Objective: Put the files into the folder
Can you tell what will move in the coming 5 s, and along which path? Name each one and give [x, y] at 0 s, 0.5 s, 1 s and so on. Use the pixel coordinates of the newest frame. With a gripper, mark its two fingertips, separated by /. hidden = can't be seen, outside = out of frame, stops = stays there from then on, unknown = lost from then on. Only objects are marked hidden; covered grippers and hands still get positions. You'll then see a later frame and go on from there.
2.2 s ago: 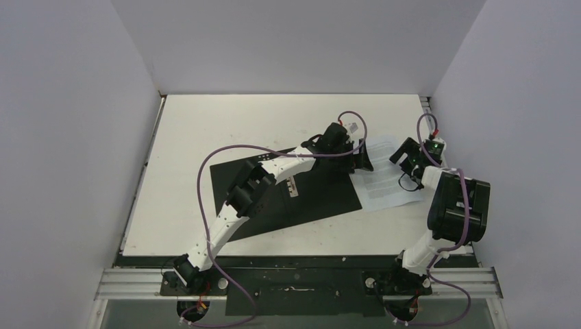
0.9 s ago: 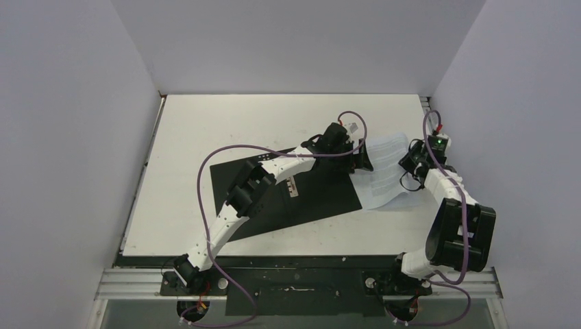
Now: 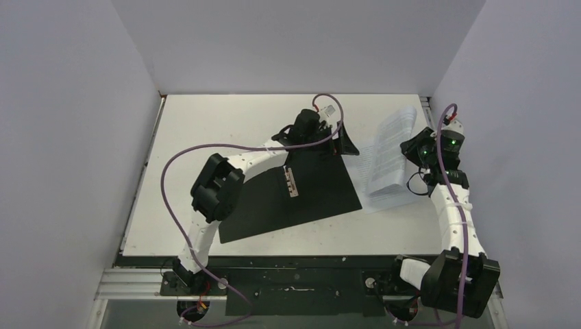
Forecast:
white sheet with dense printed paragraphs: [391, 152] [371, 136] [330, 135] [310, 139] [307, 146] [303, 153] [301, 156] [304, 163] stops
robot's left gripper: [342, 158]/[359, 153] [324, 159]/[339, 153] [304, 154]/[314, 146] [296, 156]/[300, 151] [295, 158]/[296, 158] [291, 160]/[291, 160] [287, 165]/[287, 166] [284, 175]/[284, 175] [283, 180]/[283, 181] stops
robot's right gripper: [402, 144]/[405, 147] [383, 131]/[386, 133] [345, 129]/[347, 130] [330, 131]/[332, 131] [329, 135]/[332, 136] [324, 144]/[338, 144] [325, 152]/[339, 151] [330, 159]/[333, 153] [338, 171]/[332, 157] [335, 168]/[335, 158] [330, 173]/[331, 167]

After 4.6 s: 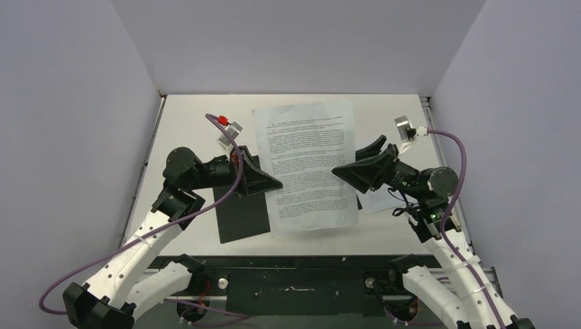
white sheet with dense printed paragraphs: [307, 166] [307, 166] [307, 168] [309, 162] [323, 162] [322, 167] [322, 170] [319, 172] [318, 174] [317, 177] [316, 180]
robot's left gripper: [282, 182]/[282, 183] [282, 182]/[282, 183] [283, 182]/[283, 182] [274, 172]/[281, 178] [248, 178]/[267, 176] [247, 199]/[268, 192] [248, 202]/[269, 194] [249, 203]/[270, 195] [251, 202]/[272, 195] [252, 203]/[273, 196] [251, 206]/[272, 200]
robot's right gripper: [333, 168]/[334, 158] [330, 173]/[330, 168] [324, 172]/[324, 171] [324, 167]/[325, 166] [327, 166]/[328, 165] [322, 168]/[324, 168] [323, 167]/[324, 168] [322, 172]/[324, 172] [322, 171]/[324, 171] [320, 174]/[321, 174] [321, 176]/[324, 176]

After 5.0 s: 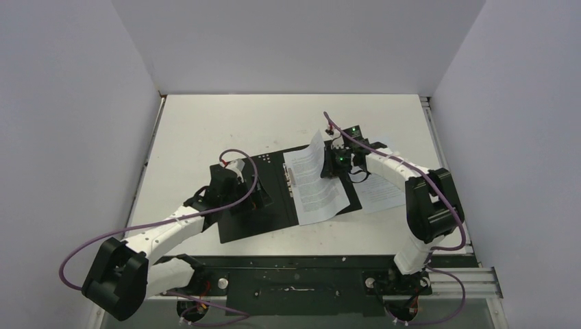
robot's left gripper: [251, 206]/[272, 200] [251, 206]/[272, 200] [251, 207]/[272, 201] [251, 207]/[272, 201] [251, 207]/[272, 201] [251, 207]/[272, 201] [251, 208]/[272, 202] [257, 204]/[279, 199] [295, 184]/[317, 183] [338, 172]/[360, 171] [359, 169]/[379, 168]
robot's right gripper: [321, 176]/[324, 176] [320, 174]/[328, 174] [328, 169]/[331, 169] [327, 166]/[329, 167] [324, 165]/[330, 165] [322, 164]/[340, 165] [333, 160]/[355, 160] [354, 147]/[380, 151] [382, 141]/[407, 151] [403, 147]/[425, 162] [400, 158]/[418, 175]

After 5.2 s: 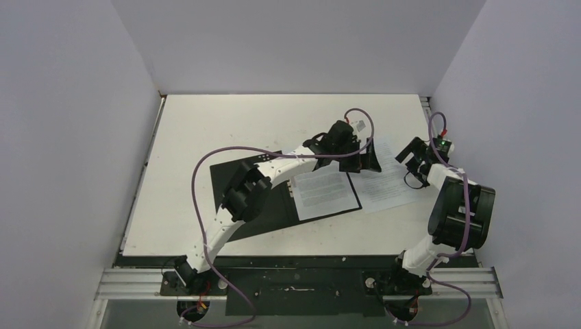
white sheet with lighter printed lines: [385, 174] [385, 174] [384, 172] [381, 170] [379, 169] [385, 165] [382, 153] [358, 141] [320, 138] [306, 146] [304, 150]
robot's left gripper: [360, 171]/[380, 169] [354, 173]/[375, 172] [356, 171]/[376, 171] [357, 171]/[377, 171] [356, 171]/[376, 171] [348, 157]/[369, 157] [330, 150]/[352, 150] [310, 159]/[327, 156] [296, 162]/[306, 157] [292, 160]/[295, 156] [292, 157]/[292, 157]
robot's right gripper: [398, 158]/[416, 175] [395, 160]/[412, 177] [392, 158]/[407, 174] [387, 162]/[398, 172] [389, 170]/[393, 174] [396, 160]/[398, 163] [399, 146]/[401, 148] [367, 137]/[370, 138] [333, 135]/[335, 136] [324, 146]/[326, 147] [326, 151]/[326, 151]

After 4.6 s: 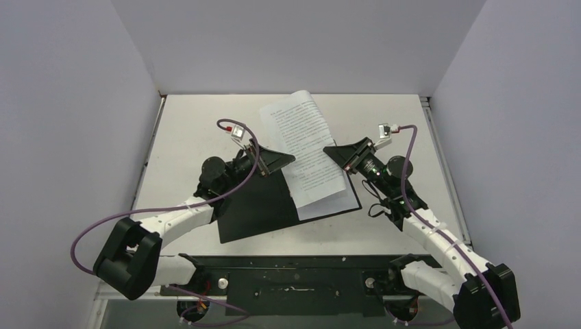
white sheet with lighter printed lines: [304, 149] [304, 150] [301, 153] [288, 161] [285, 172] [285, 181] [295, 190] [303, 182] [311, 178] [309, 176] [308, 169]
robot's left gripper: [292, 159]/[294, 156] [292, 157]/[292, 157] [290, 160]/[290, 160] [282, 166]/[282, 167] [273, 184]/[273, 185] [267, 201]/[266, 202] [268, 201]/[268, 203] [273, 196]/[273, 197] [278, 190]/[278, 191] [277, 190]/[277, 191] [278, 172]/[279, 184]
robot's right gripper: [324, 148]/[325, 149] [326, 150]/[327, 151] [324, 152]/[333, 152] [327, 153]/[341, 147] [329, 158]/[332, 147] [318, 174]/[310, 159] [342, 201]/[318, 175] [350, 214]/[329, 181] [326, 195]/[323, 184] [321, 191]/[321, 188] [316, 178]/[316, 176]

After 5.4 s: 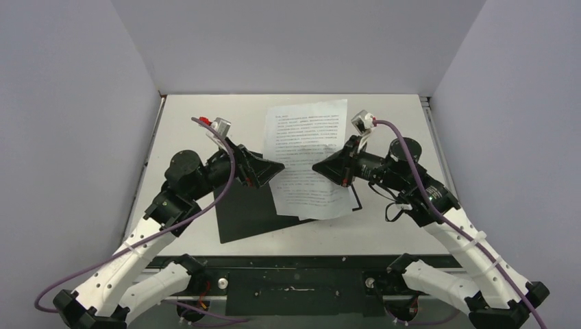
white sheet with lighter printed lines: [308, 161] [334, 159] [337, 166] [331, 172] [323, 178] stops
robot's left gripper: [268, 156]/[283, 164] [266, 164]/[287, 161] [267, 175]/[289, 171] [265, 182]/[286, 176] [263, 184]/[285, 178] [265, 187]/[286, 182] stops
robot's right gripper: [313, 166]/[314, 164] [329, 161]/[331, 160] [330, 164]/[332, 164] [322, 167]/[324, 167] [324, 171]/[325, 172] [325, 176]/[327, 176] [323, 172]/[325, 173] [321, 170]/[325, 171] [321, 172]/[332, 174] [324, 172]/[338, 173] [329, 172]/[347, 173]

